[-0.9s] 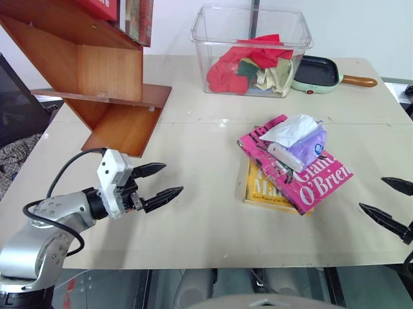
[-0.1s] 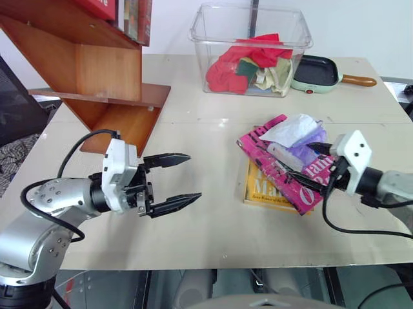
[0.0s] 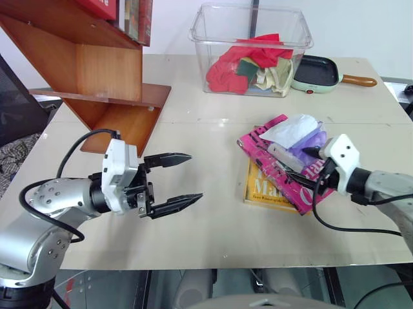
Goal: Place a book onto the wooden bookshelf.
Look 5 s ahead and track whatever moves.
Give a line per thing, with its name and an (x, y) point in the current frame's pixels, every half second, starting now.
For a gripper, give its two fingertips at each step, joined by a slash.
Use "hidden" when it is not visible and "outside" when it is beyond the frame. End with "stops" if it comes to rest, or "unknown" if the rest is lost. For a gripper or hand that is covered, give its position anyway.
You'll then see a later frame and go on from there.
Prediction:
purple tissue pack: (296, 144) (334, 138) (372, 132) (381, 136) (382, 142) (382, 142) (382, 142) (382, 142) (382, 142) (385, 143) (387, 144)
pink book: (295, 164) (294, 164) (293, 164) (294, 164) (296, 164) (283, 167) (270, 170) (270, 170) (270, 170) (272, 170) (274, 170)
left gripper: (192, 156)/(203, 194) (211, 144)/(223, 184) (229, 131)/(243, 174) (210, 147)/(225, 184) (183, 168)/(201, 198) (179, 174)/(197, 204) (176, 180)/(194, 211) (171, 173)/(189, 198) (177, 171)/(192, 184) (208, 163)/(218, 176) (240, 156)/(244, 168)
right gripper: (301, 150)/(277, 165) (336, 141)/(315, 153) (370, 131)/(354, 142) (351, 135)/(340, 148) (325, 140)/(319, 156) (309, 143)/(303, 158) (292, 146)/(286, 160) (325, 152)/(318, 179) (358, 161)/(349, 196) (356, 160)/(349, 198) (354, 160)/(348, 200)

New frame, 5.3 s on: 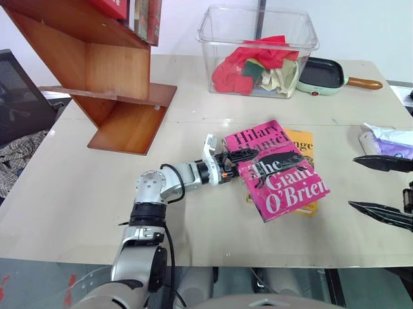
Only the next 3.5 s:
pink book: (276, 170) (244, 134) (197, 102) (142, 88) (87, 75) (86, 83) (86, 86) (85, 89)
left gripper: (259, 152)/(259, 164) (228, 127)/(229, 135) (185, 100)/(186, 109) (137, 83)/(138, 97) (89, 66)/(89, 85) (120, 95)/(124, 116) (160, 124)/(169, 147) (201, 153)/(215, 179)
right gripper: (352, 160)/(348, 201) (342, 152)/(335, 193) (332, 144)/(324, 183) (322, 136)/(316, 174) (313, 129)/(308, 165) (321, 132)/(312, 166) (332, 139)/(320, 169) (343, 145)/(327, 171)

